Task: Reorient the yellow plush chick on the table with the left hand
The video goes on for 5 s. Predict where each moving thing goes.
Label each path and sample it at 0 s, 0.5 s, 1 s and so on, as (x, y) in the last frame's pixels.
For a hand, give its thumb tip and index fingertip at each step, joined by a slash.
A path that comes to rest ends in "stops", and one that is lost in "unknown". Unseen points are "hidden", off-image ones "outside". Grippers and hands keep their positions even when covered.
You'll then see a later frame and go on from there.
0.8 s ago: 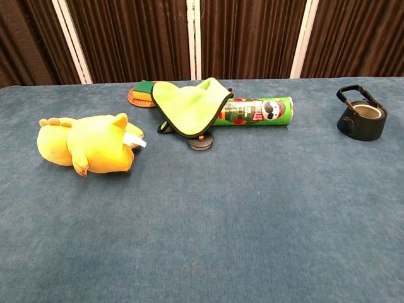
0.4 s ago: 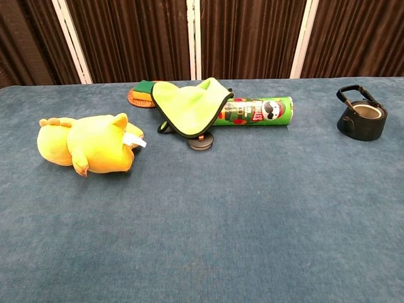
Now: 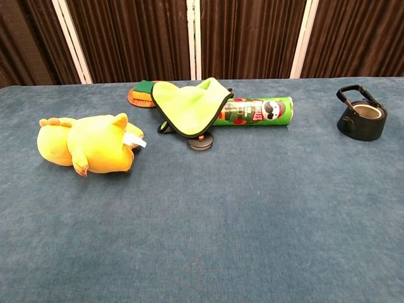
yellow plush chick: (90, 144) (90, 144) (90, 144) (91, 144) (96, 145) (101, 143) (94, 143) (80, 137) (83, 137) (85, 143) (81, 141)
left five-fingered robot hand: outside outside outside (42, 123)/(75, 104) (77, 135)/(107, 117) (93, 133)/(124, 112) (85, 137)/(112, 115) (62, 132)/(85, 110) (72, 133)/(100, 111) (107, 130)/(139, 108) (64, 116)/(98, 86)

